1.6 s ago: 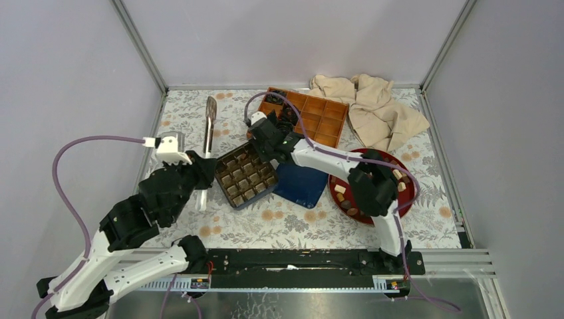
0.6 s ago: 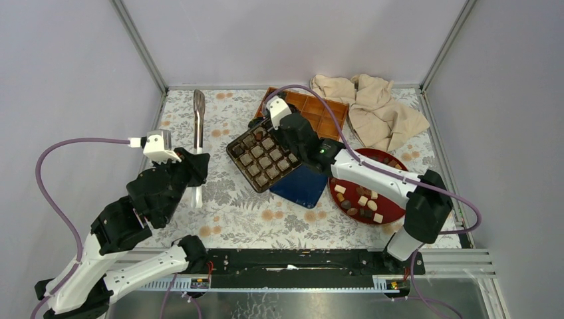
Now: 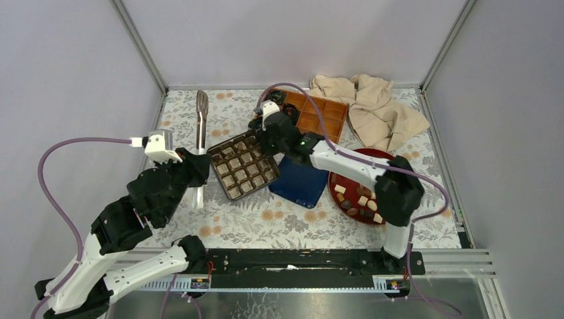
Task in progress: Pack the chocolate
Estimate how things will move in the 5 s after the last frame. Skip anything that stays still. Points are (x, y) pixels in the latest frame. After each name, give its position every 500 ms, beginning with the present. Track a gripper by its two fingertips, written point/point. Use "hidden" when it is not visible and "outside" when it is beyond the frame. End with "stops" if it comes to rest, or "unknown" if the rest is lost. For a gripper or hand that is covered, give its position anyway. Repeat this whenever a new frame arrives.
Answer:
blue chocolate box with gold insert: (243, 165) (239, 174) (236, 182) stops
metal tongs with white handle: (201, 149) (204, 151) (207, 154) (218, 160) (232, 166) (259, 173) (285, 180) (295, 188) (304, 191) (310, 191) (316, 192)
robot's left gripper: (206, 155)/(212, 154) (208, 157)/(214, 157) (211, 160)/(217, 160) (217, 167)/(222, 167) (240, 172)/(244, 173) (273, 179)/(277, 180) (287, 188)/(291, 189) (296, 196)/(300, 198) (304, 198)/(308, 200) (307, 198)/(312, 200) (316, 193)/(321, 195)
robot's right gripper: (263, 144)/(263, 144) (262, 163)/(262, 163) (253, 170)/(261, 170) (262, 160)/(278, 149) (347, 150)/(359, 138) (362, 148)/(374, 139) (368, 148)/(382, 142) (370, 149)/(384, 142) stops

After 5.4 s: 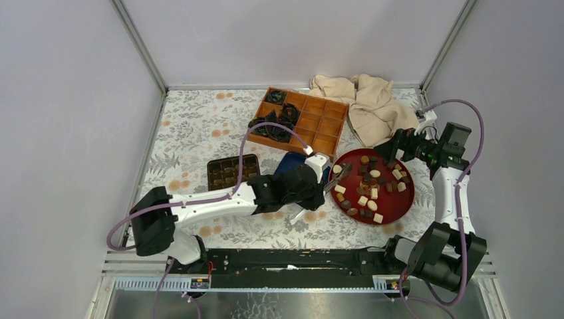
metal tongs with white handle: (321, 194) (318, 196) (315, 197) (314, 194) (313, 191) stops
robot's left gripper: (319, 199)/(323, 201) (318, 203)/(322, 206) (312, 201)/(316, 205) (311, 197)/(315, 201) (308, 194)/(311, 198) (306, 189)/(309, 193) (309, 187)/(311, 191) (307, 188)/(309, 193) stops

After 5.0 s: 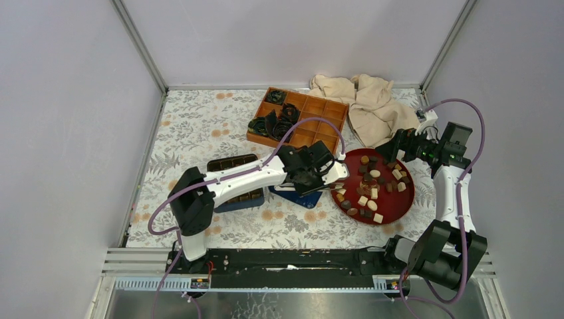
metal tongs with white handle: (311, 187) (310, 187) (309, 186) (310, 186) (312, 186) (318, 188) (327, 192) (324, 188) (325, 187) (328, 188) (327, 183)
robot's left gripper: (304, 187)/(307, 194) (304, 185)/(306, 193) (303, 183)/(305, 190) (300, 186)/(302, 193) (305, 186)/(306, 193) (311, 184)/(313, 190) (315, 188)/(315, 195) (316, 183)/(317, 191) (314, 181)/(315, 191) (321, 183)/(323, 192) (320, 183)/(321, 191)

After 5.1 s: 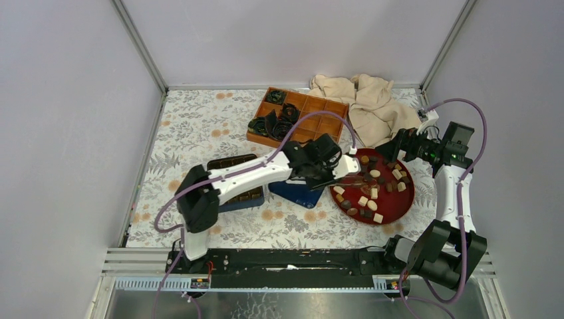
metal tongs with white handle: (326, 182) (309, 180) (292, 179) (268, 183) (251, 188) (243, 191) (241, 191) (242, 189) (244, 189) (254, 187) (285, 190)
brown chocolate piece: (361, 181) (346, 169) (329, 157) (296, 154) (271, 155) hidden hidden hidden hidden hidden hidden
robot's left gripper: (318, 180)/(320, 187) (303, 180)/(307, 187) (287, 181)/(293, 187) (265, 184)/(272, 188) (246, 191)/(255, 193) (238, 198)/(247, 200) (234, 196)/(243, 197) (236, 197)/(245, 199) (235, 197)/(245, 199) (252, 191)/(260, 193) (286, 196)/(291, 198)

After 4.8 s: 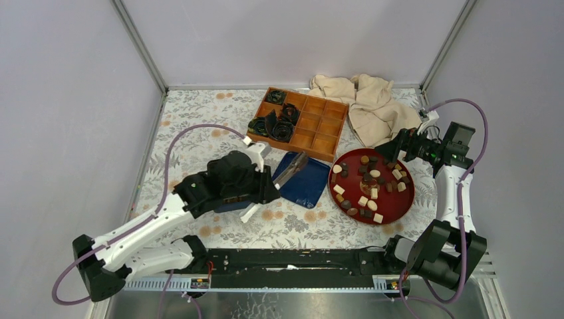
metal tongs with white handle: (275, 187) (304, 197) (318, 197) (327, 197) (332, 197) (339, 195) (340, 193) (339, 192) (343, 191) (348, 190) (343, 189)
robot's left gripper: (275, 194)/(281, 196) (302, 203)/(307, 206) (316, 204)/(321, 208) (322, 205)/(327, 208) (325, 204)/(330, 207) (333, 201)/(338, 205) (330, 196)/(337, 201) (329, 196)/(338, 202) (336, 193)/(343, 198) (340, 191)/(348, 196) (341, 190)/(348, 195)

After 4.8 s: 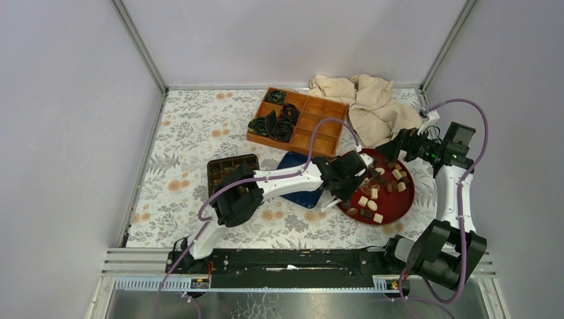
metal tongs with white handle: (351, 189) (327, 187) (302, 185) (278, 185) (255, 186) (231, 187) (222, 185) (217, 187) (213, 189) stops
brown chocolate piece: (250, 162) hidden hidden hidden hidden (250, 162) (250, 162) (250, 162) (250, 162) (247, 157) (244, 151)
dark brown chocolate piece: (374, 174) (350, 167) (327, 160) (313, 156) hidden hidden (227, 151) (223, 152) (219, 153) stops
robot's left gripper: (340, 191)/(347, 196) (333, 191)/(340, 196) (314, 194)/(321, 199) (256, 187)/(266, 189) (223, 201)/(233, 202) (221, 201)/(231, 202) (217, 188)/(228, 188) (210, 190)/(220, 189) stops
robot's right gripper: (376, 148)/(391, 143) (376, 148)/(392, 143) (377, 148)/(393, 143) (377, 148)/(393, 143) (376, 148)/(392, 143) (376, 148)/(392, 143) (315, 168)/(323, 153) (251, 162)/(266, 157) (254, 161)/(258, 160) (254, 157)/(255, 157) (247, 144)/(248, 143)

